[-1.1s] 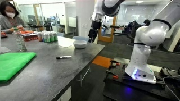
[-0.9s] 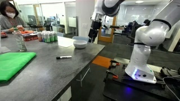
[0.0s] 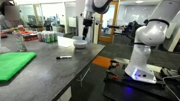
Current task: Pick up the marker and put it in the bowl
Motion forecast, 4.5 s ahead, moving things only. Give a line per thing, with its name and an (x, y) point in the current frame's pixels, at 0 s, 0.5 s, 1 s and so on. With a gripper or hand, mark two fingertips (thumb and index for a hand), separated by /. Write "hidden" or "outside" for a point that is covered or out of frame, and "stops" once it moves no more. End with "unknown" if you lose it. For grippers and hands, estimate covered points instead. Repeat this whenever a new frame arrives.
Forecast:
white marker with black cap: (64, 57) (64, 57) (64, 57) (64, 57) (64, 58) (68, 48) (73, 40) (78, 40) (79, 42) hidden
human hand on the left: (15, 28)/(17, 28) (15, 28)/(17, 29) (14, 27)/(16, 26) (14, 26)/(16, 26) (14, 26)/(16, 26) (14, 27)/(16, 26) (14, 27)/(16, 27) (10, 23)/(11, 22) (3, 14)/(4, 12) (10, 21)/(11, 20)
gripper: (85, 37)/(83, 40) (74, 43)/(74, 47) (68, 51)/(69, 55) (68, 56)/(69, 60) (68, 58)/(68, 59) (69, 53)/(69, 54) (77, 39)/(77, 39) (81, 39)/(81, 40) (82, 42)/(82, 43) (81, 37)/(80, 40)

